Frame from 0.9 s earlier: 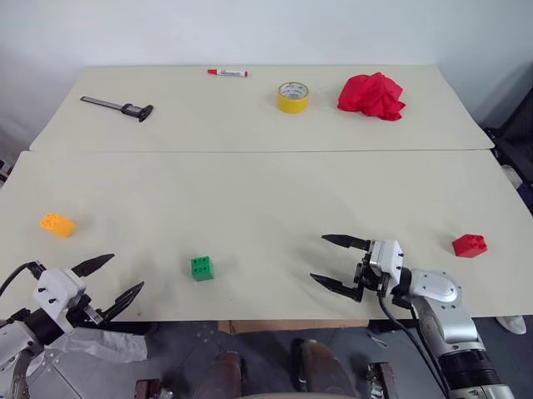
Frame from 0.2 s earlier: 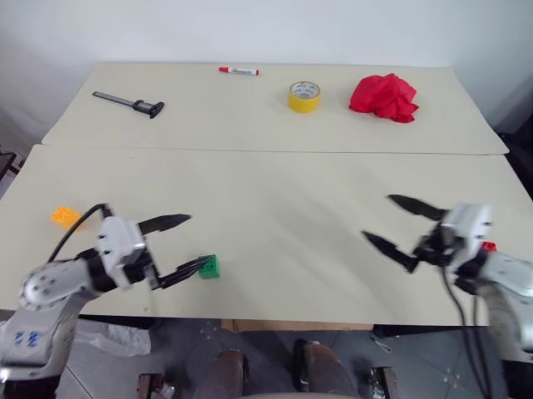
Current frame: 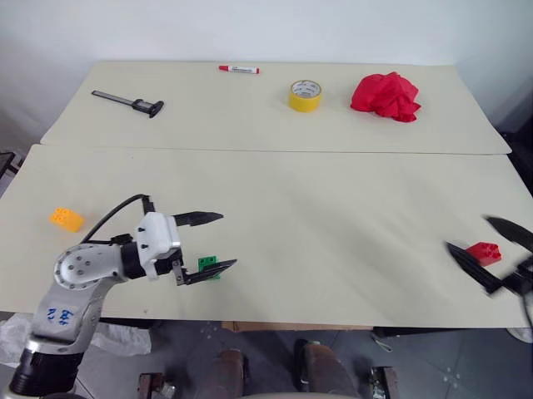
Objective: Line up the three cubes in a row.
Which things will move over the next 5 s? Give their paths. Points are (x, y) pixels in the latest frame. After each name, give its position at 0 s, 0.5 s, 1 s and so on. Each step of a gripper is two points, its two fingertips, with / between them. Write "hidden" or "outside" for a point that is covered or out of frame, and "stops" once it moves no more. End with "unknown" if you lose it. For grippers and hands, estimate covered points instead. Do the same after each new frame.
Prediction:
red toy block: (483, 254) (462, 238) (475, 245) (450, 222) (337, 225) (308, 227) (309, 228) (310, 229) (307, 229) (312, 230) (313, 230)
green toy block: (209, 268) (198, 270) (206, 269) (202, 269) (200, 270) (200, 269) (201, 268) (203, 266) (200, 263) (217, 235) (258, 227)
orange toy block: (67, 219) (55, 230) (62, 225) (56, 228) (49, 228) (48, 228) (52, 226) (56, 224) (52, 227) (59, 222) (61, 221)
left gripper: (224, 216)/(237, 259) (252, 222)/(263, 264) (253, 223)/(264, 265) (239, 221)/(252, 262) (207, 228)/(226, 263) (181, 238)/(203, 272) (155, 251)/(178, 284) (129, 263)/(153, 296) (170, 252)/(185, 278) (216, 220)/(222, 242) (261, 215)/(261, 232)
right gripper: (484, 217)/(445, 242) (526, 238)/(481, 249) (485, 238)/(464, 244) (448, 215)/(432, 225) (335, 217)/(329, 236) (309, 220)/(308, 247) (314, 224)/(316, 260) (318, 229)/(323, 274) (324, 226)/(329, 272) (340, 222)/(342, 268) (355, 227)/(351, 274)

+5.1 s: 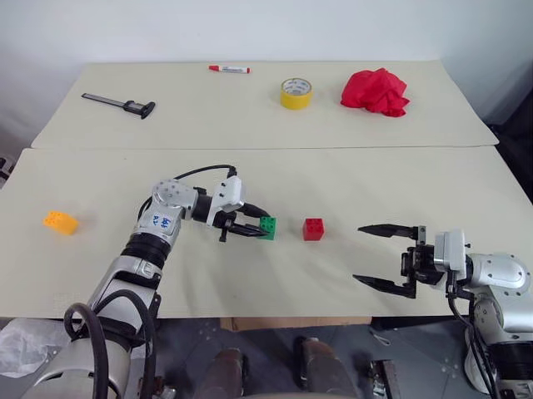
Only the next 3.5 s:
green toy block: (266, 228) (263, 229) (258, 229) (262, 229) (258, 230) stops
orange toy block: (61, 222) (61, 220) hidden (59, 221) (49, 226) (52, 227) (110, 218) (210, 229)
left gripper: (271, 217)/(270, 233) (267, 197)/(265, 229) (110, 188)/(148, 214) (0, 316)/(44, 305) (14, 257)/(55, 253) (40, 221)/(78, 222) (103, 208)/(126, 220) (213, 217)/(219, 239)
right gripper: (357, 229)/(352, 275) (352, 224)/(346, 269) (316, 206)/(312, 254) (297, 199)/(297, 249) (295, 204)/(294, 252) (297, 207)/(295, 254) (311, 203)/(307, 250) (336, 205)/(331, 251)

